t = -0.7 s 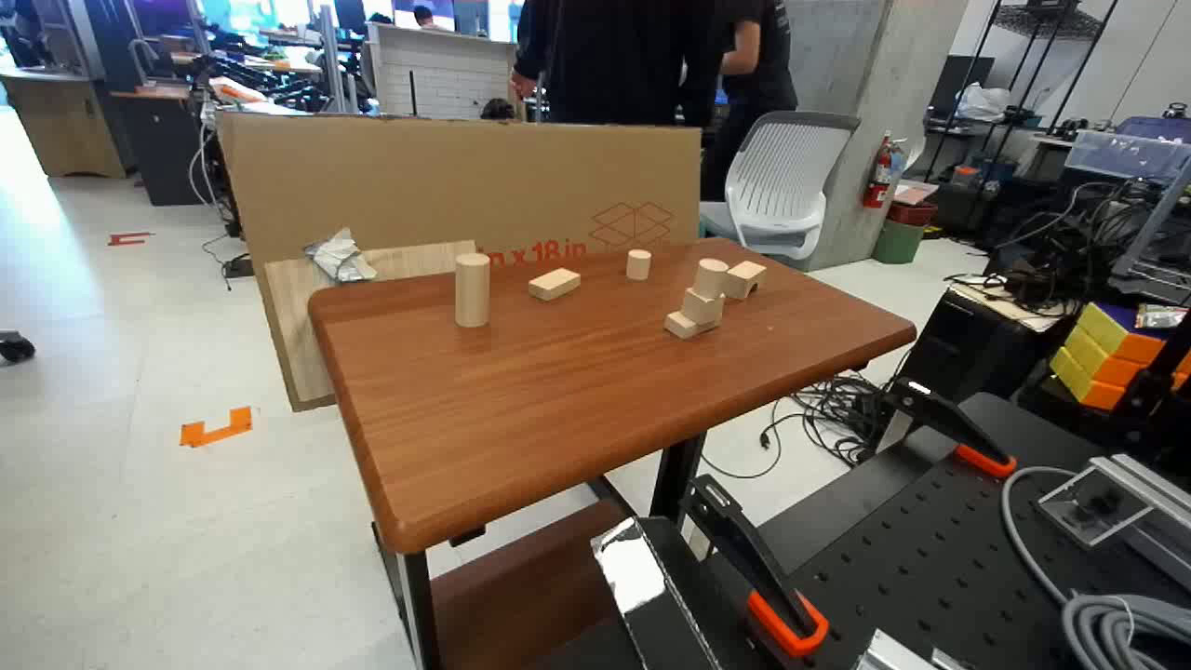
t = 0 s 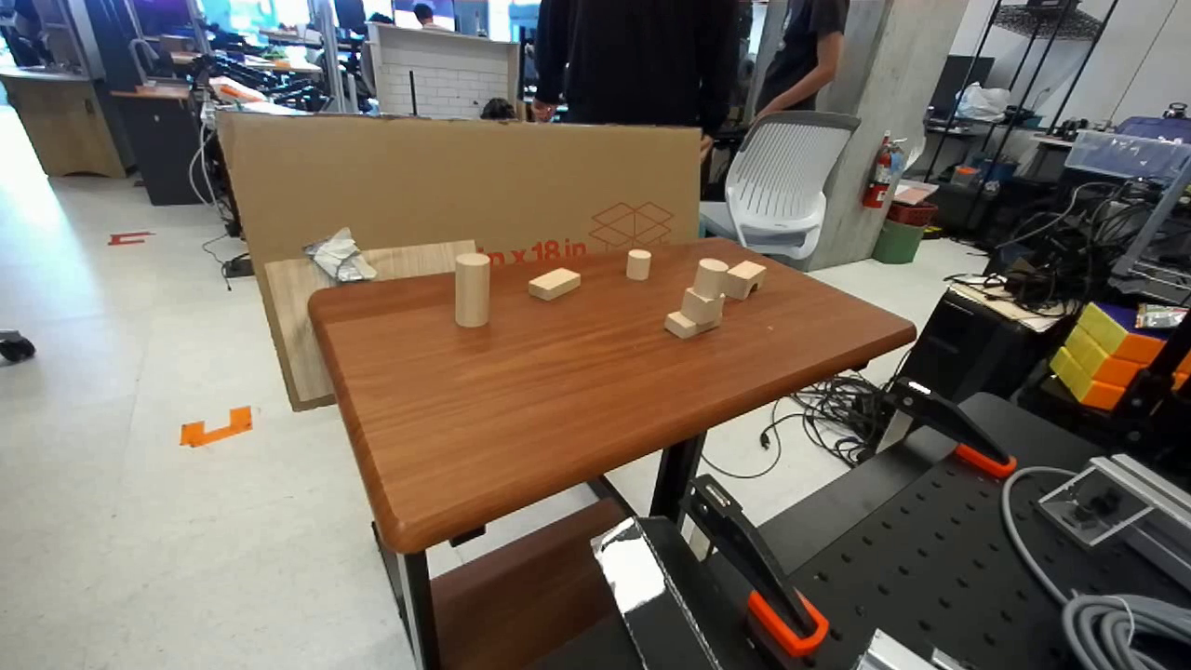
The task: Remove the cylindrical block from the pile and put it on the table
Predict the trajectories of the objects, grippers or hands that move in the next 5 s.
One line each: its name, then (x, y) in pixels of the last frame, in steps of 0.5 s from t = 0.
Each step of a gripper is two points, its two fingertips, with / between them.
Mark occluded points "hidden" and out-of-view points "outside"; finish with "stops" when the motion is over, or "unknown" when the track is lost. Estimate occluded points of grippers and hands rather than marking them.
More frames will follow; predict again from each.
short wooden cylinder: (709, 277) (709, 277) (709, 277) (709, 277) (709, 277) (709, 277) (709, 277) (709, 277) (708, 277) (705, 278) (669, 290)
robot gripper: outside outside outside outside (731, 115)/(802, 96) (710, 181)/(779, 160) (695, 227)/(760, 206) (685, 268)/(747, 243) (693, 273)/(736, 256) (697, 278)/(723, 269) (662, 293)/(689, 280)

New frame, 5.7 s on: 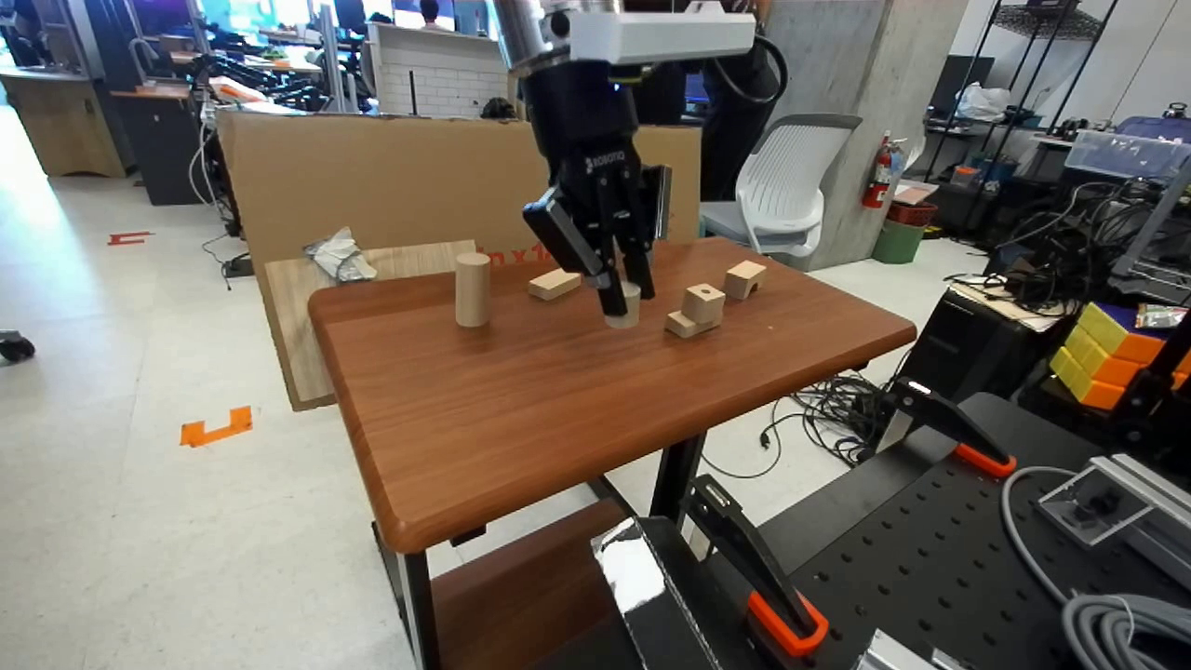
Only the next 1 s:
short wooden cylinder: (622, 305) (623, 325) (625, 344)
robot gripper: (614, 313)/(644, 296) (606, 306)/(658, 280) (599, 299)/(672, 263)

